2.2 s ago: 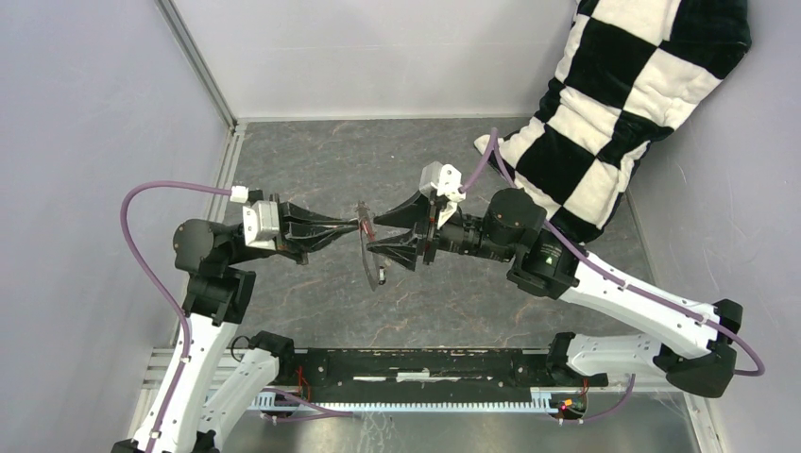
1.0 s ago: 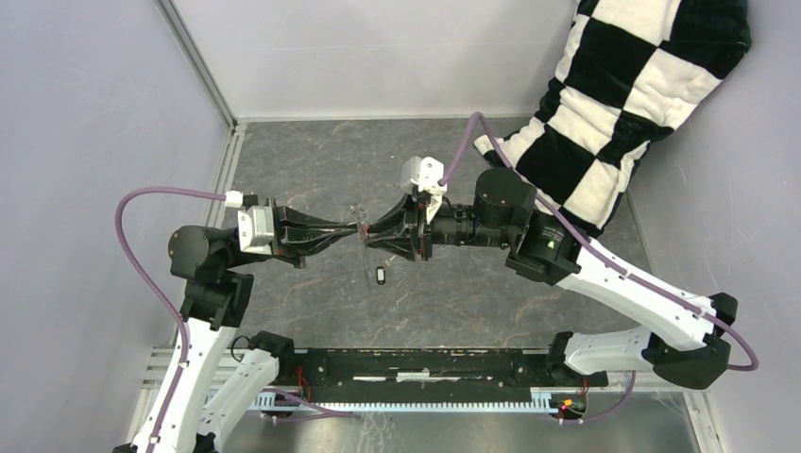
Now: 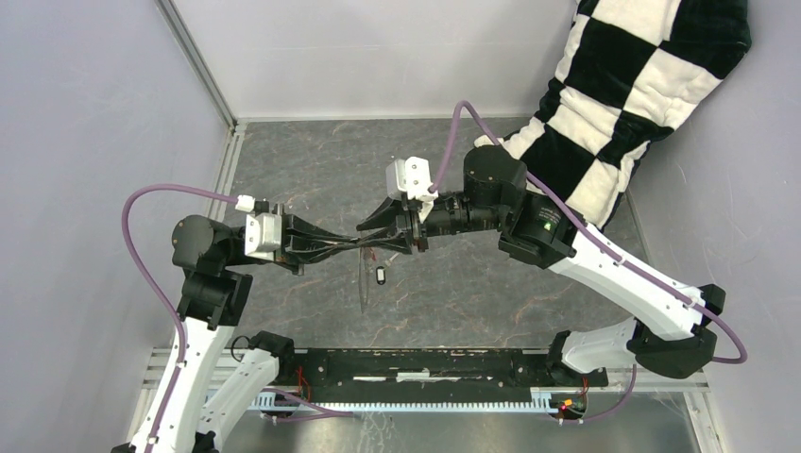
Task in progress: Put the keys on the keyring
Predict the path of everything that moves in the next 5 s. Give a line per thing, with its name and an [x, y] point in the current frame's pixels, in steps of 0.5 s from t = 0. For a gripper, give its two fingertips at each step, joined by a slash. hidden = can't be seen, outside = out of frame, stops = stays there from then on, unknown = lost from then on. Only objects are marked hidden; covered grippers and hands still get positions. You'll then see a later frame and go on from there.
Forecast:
large flat metal keyring: [363, 268] [364, 266] [367, 269] [376, 267] [371, 272] [365, 273] [362, 273] [369, 258] [375, 245] stops
key with red tag: [372, 254] [372, 256] [374, 259] [379, 258] [378, 261] [378, 263] [373, 266] [372, 248] [372, 228] stops
robot's left gripper: [360, 240]/[360, 240] [360, 240]/[360, 240] [361, 239]/[361, 244] [361, 238]/[362, 252] [363, 251]/[363, 256] [363, 255]/[363, 259] [363, 257]/[363, 257] [369, 238]/[369, 238] [368, 219]/[368, 219] stops
robot's right gripper: [358, 241]/[357, 228] [357, 239]/[357, 234] [358, 238]/[358, 238] [366, 248]/[366, 248] [362, 248]/[362, 248] [359, 252]/[359, 252] [359, 254]/[359, 251] [386, 248]/[395, 218] [373, 241]/[385, 211] [370, 225]/[374, 215] [383, 235]/[384, 231]

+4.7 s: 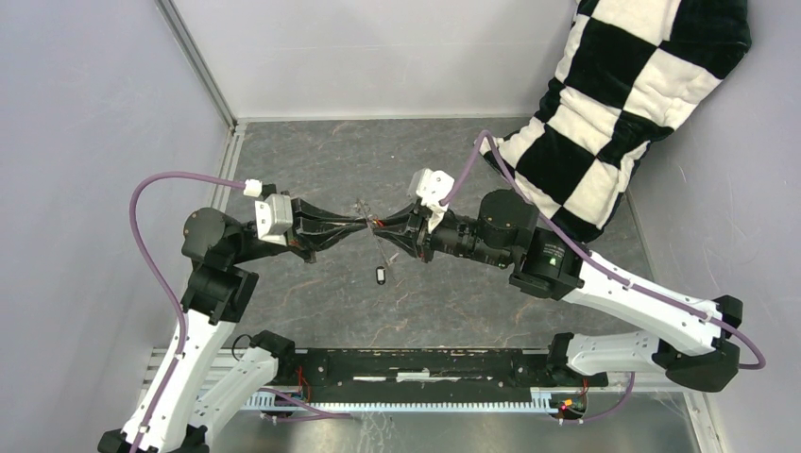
large flat metal keyring: [376, 238] [372, 249] [373, 246] [374, 243] [373, 247] [372, 252] [370, 262] [370, 270] [371, 271] [372, 266] [363, 265]
key with red tag: [377, 224] [379, 234] [377, 229] [375, 225] [378, 229] [380, 238] [380, 251] [379, 260] stops
robot's left gripper: [367, 220]/[367, 220] [366, 220]/[366, 220] [367, 221]/[367, 221] [367, 222]/[367, 222] [366, 224]/[366, 224] [367, 229]/[367, 229] [367, 235]/[367, 235] [368, 246]/[368, 246] [367, 245]/[367, 246] [363, 244]/[363, 250] [364, 251]/[364, 252]
robot's right gripper: [374, 227]/[376, 222] [384, 243]/[384, 242] [377, 250]/[385, 227] [370, 236]/[374, 225] [379, 229]/[379, 229] [382, 242]/[382, 242] [380, 244]/[387, 212] [362, 243]/[363, 235] [364, 240]/[364, 240] [366, 245]/[366, 245] [362, 248]/[362, 248]

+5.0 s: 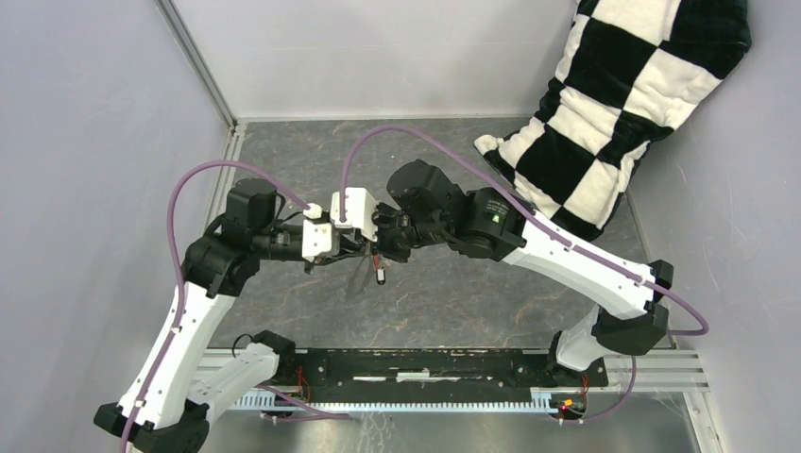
large flat metal keyring: [362, 265] [372, 269] [375, 251] [371, 247] [378, 248] [372, 253] [370, 259] [371, 265] [372, 271] [376, 269] [380, 267]
key with red tag: [377, 262] [377, 263] [377, 233] [377, 228] [379, 225] [380, 234] [380, 242] [380, 250] stops
robot's left gripper: [365, 251]/[365, 252] [368, 249]/[368, 249] [371, 224]/[371, 224] [370, 221]/[370, 221] [369, 223]/[369, 223] [370, 225]/[370, 225] [372, 232]/[372, 232] [374, 241]/[374, 241] [373, 245]/[373, 245] [369, 240]/[369, 248] [371, 247]/[371, 248]
robot's right gripper: [362, 249]/[362, 249] [362, 250]/[367, 225] [387, 236]/[400, 205] [369, 236]/[379, 210] [377, 224]/[377, 224] [383, 237]/[383, 237] [379, 253]/[381, 239] [379, 246]/[380, 229] [372, 243]/[372, 243] stops

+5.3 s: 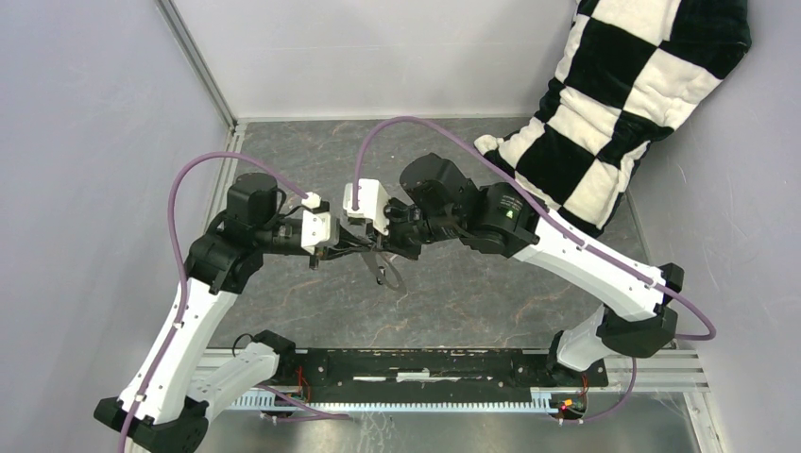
large flat metal keyring: [383, 265] [386, 271] [378, 272] [384, 270] [386, 265] [381, 262] [370, 269] [408, 308] stops
key with red tag: [379, 254] [385, 258] [385, 259] [384, 257] [383, 259] [383, 261] [393, 270] [428, 333] stops
robot's left gripper: [371, 248]/[371, 248] [372, 251]/[372, 251] [375, 250]/[375, 250] [374, 249]/[374, 249] [375, 250]/[375, 250] [375, 253]/[375, 253] [371, 234]/[371, 234] [367, 219]/[369, 223] [363, 229]/[373, 261] [341, 229]/[355, 253] [336, 232]/[351, 254]
robot's right gripper: [371, 247]/[372, 246] [409, 238]/[422, 212] [382, 265]/[387, 245] [381, 256]/[381, 256] [381, 264]/[381, 264] [375, 265]/[375, 265] [387, 268]/[407, 223] [389, 284]/[407, 243] [414, 279]/[430, 252] [389, 276]/[395, 260] [386, 272]/[387, 269]

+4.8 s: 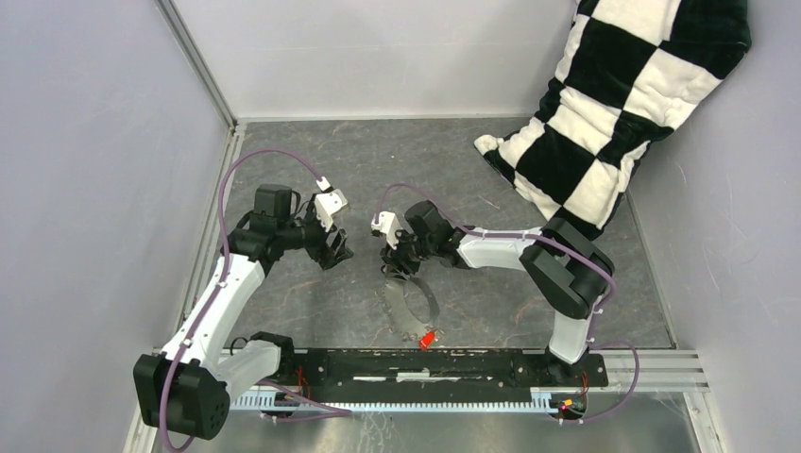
robot's left gripper: [337, 230]/[352, 253] [336, 232]/[351, 254] [335, 231]/[351, 254] [335, 230]/[350, 254] [334, 230]/[350, 253] [336, 240]/[348, 266] [350, 262]/[355, 289] [370, 272]/[369, 288] [370, 280]/[369, 286] [370, 282]/[368, 292] [369, 286]/[368, 293]
robot's right gripper: [386, 275]/[390, 263] [387, 273]/[387, 273] [386, 282]/[391, 261] [387, 278]/[391, 264] [389, 274]/[389, 274] [384, 277]/[384, 277] [382, 280]/[382, 280] [374, 281]/[374, 281] [371, 285]/[371, 285] stops

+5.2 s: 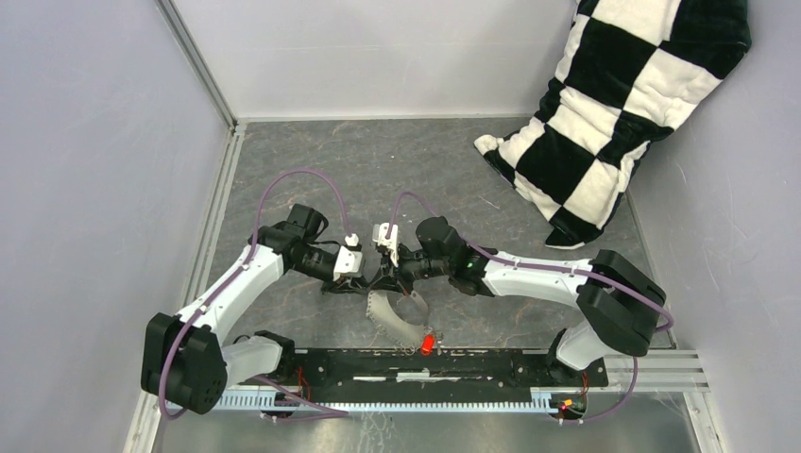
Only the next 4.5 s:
large flat metal keyring: [398, 314] [386, 285] [380, 268] [383, 270] [384, 272] [374, 269] [376, 274] [371, 269] [366, 275] [362, 280]
key with red tag: [429, 343] [401, 296] [387, 273] [397, 289] [404, 301] [392, 283] [393, 302] [377, 275] [370, 286] [370, 294]
robot's left gripper: [369, 288]/[368, 292] [370, 282]/[370, 282] [371, 256]/[371, 256] [372, 257]/[372, 257] [371, 251]/[371, 251] [370, 251]/[370, 251] [368, 252]/[368, 252] [363, 246]/[362, 262] [365, 260]/[365, 264] [362, 259]/[361, 267]
robot's right gripper: [370, 287]/[370, 287] [371, 285]/[371, 277] [393, 260]/[404, 216] [386, 266]/[386, 237] [369, 263]/[370, 243] [375, 258]/[377, 238] [369, 251]/[369, 251] [377, 263]/[377, 263] [366, 269]/[366, 269] [365, 270]/[365, 270]

